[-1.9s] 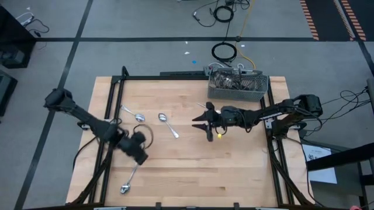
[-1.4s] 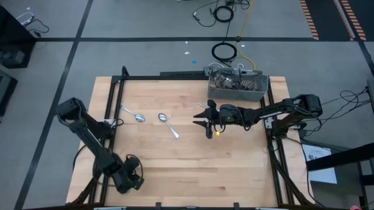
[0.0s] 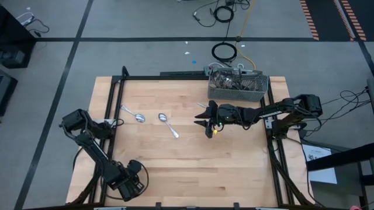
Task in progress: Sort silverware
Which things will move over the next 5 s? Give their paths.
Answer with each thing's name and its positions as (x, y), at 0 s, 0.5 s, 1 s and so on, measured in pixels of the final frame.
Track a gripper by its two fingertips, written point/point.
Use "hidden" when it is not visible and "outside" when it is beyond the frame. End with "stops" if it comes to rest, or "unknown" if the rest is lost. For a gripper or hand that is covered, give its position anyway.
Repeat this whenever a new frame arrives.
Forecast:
silver spoon: hidden hidden (155, 152) (164, 135) (165, 128) (165, 125) (166, 122) (167, 122) (169, 123) (171, 123) (172, 124)
robot's left gripper: (133, 178)/(135, 180) (143, 169)/(144, 169) (154, 155)/(155, 155) (168, 133)/(168, 134) (166, 129)/(166, 130) (164, 118)/(164, 118) (168, 124)/(168, 123) (169, 123)/(168, 123) (170, 122)/(169, 122) (173, 123)/(173, 123) (174, 125)/(174, 125)
robot's right gripper: (194, 121)/(194, 117) (193, 121)/(194, 117) (193, 121)/(194, 118) (190, 126)/(190, 121) (179, 123)/(179, 117) (177, 119)/(177, 115) (170, 119)/(169, 116) (171, 116)/(170, 113) (173, 118)/(171, 115) stops

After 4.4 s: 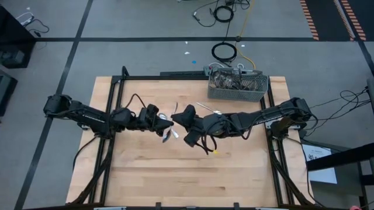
silver spoon: (171, 123) (172, 124) (171, 124) (170, 125) (171, 125) (185, 114) (205, 91) (214, 73) (213, 69) (214, 69) (213, 73)
robot's left gripper: (173, 124)/(173, 123) (174, 125)/(174, 125) (174, 125)/(174, 125) (174, 127)/(174, 126) (174, 124)/(172, 122) (174, 111)/(171, 110) (167, 110)/(162, 111) (165, 109)/(160, 110) (162, 108)/(158, 110) (148, 103)/(144, 104) (147, 103)/(142, 104)
robot's right gripper: (173, 118)/(172, 115) (174, 118)/(173, 115) (172, 119)/(170, 117) (170, 114)/(169, 113) (171, 117)/(171, 117) (182, 115)/(182, 115) (198, 90)/(198, 90) (212, 69)/(212, 69) (209, 71)/(209, 71) (211, 70)/(211, 69) (210, 70)/(213, 68)

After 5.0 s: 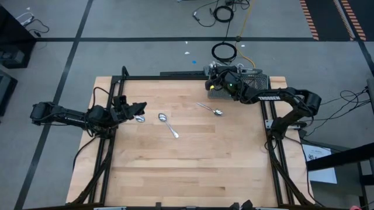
robot's left gripper: (147, 103)/(142, 104) (144, 103)/(139, 103) (144, 105)/(139, 106) (160, 121)/(159, 124) (168, 127)/(167, 133) (172, 130)/(171, 136) (167, 126)/(165, 131) (169, 122)/(166, 127) (167, 121)/(164, 125) (166, 124)/(164, 126) (166, 126)/(166, 126)
robot's right gripper: (210, 70)/(213, 68) (213, 73)/(218, 71) (213, 73)/(220, 70) (207, 81)/(211, 75) (195, 103)/(195, 96) (190, 116)/(191, 110) (190, 117)/(191, 110) (191, 124)/(191, 118) stops

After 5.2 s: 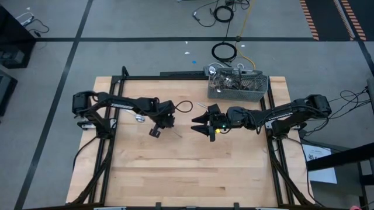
silver spoon: (169, 127) (174, 134) (185, 125) (188, 127) (189, 130) (189, 130) (190, 132) (198, 128) (215, 93) (222, 69) (215, 71)
robot's left gripper: (167, 127)/(167, 127) (172, 134)/(172, 134) (186, 126)/(186, 126) (189, 127)/(189, 127) (190, 130)/(190, 130) (191, 130)/(191, 130) (192, 124)/(192, 124) (191, 105)/(191, 106) (181, 106)/(180, 109) (166, 112)/(165, 116) (158, 104)/(159, 107)
robot's right gripper: (191, 127)/(191, 120) (190, 133)/(189, 124) (192, 129)/(194, 117) (194, 127)/(192, 119) (193, 125)/(191, 118) (191, 123)/(191, 121) (191, 130)/(191, 130) (197, 132)/(197, 131) (218, 90)/(218, 90) (218, 70)/(218, 70) (207, 74)/(207, 74)

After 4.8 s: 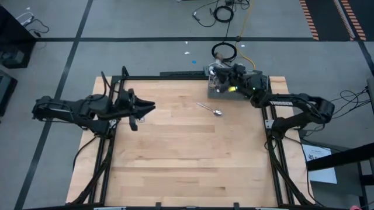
silver spoon: (220, 65) (208, 81) (196, 97) (189, 107) (188, 109) (188, 110) (187, 111) (187, 111) (187, 112) (188, 113) (187, 117)
robot's left gripper: (155, 103)/(156, 106) (156, 101)/(156, 103) (165, 106)/(165, 110) (173, 103)/(173, 111) (178, 97)/(178, 105) (181, 97)/(180, 106) (181, 95)/(181, 104) (186, 96)/(187, 105) (187, 99)/(187, 103) (188, 103)/(188, 103) (188, 106)/(188, 107)
robot's right gripper: (214, 66)/(214, 66) (196, 89)/(196, 89) (185, 104)/(185, 104) (184, 108)/(184, 108) (184, 109)/(184, 109) (184, 112)/(184, 112) (183, 112)/(183, 112) (183, 113)/(183, 113) (183, 114)/(183, 114) (183, 113)/(183, 113) (186, 112)/(187, 107)

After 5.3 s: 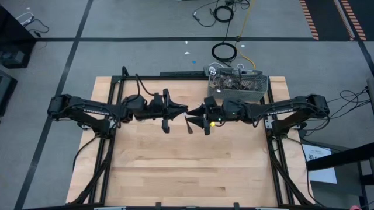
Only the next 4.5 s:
silver spoon: (186, 120) (185, 121) (185, 121) (189, 117) (193, 113) (198, 109) hidden hidden hidden (214, 76)
robot's left gripper: (188, 107)/(188, 108) (188, 109)/(188, 110) (188, 109)/(188, 110) (188, 108)/(188, 110) (184, 102)/(185, 110) (166, 98)/(167, 107) (159, 96)/(161, 106) (156, 89)/(161, 97) stops
robot's right gripper: (186, 118)/(187, 113) (186, 121)/(186, 116) (184, 121)/(184, 116) (183, 118)/(183, 118) (187, 117)/(187, 117) (196, 108)/(196, 108) (215, 73)/(215, 73) (213, 62)/(213, 62) (215, 68)/(215, 68) (217, 72)/(219, 71)

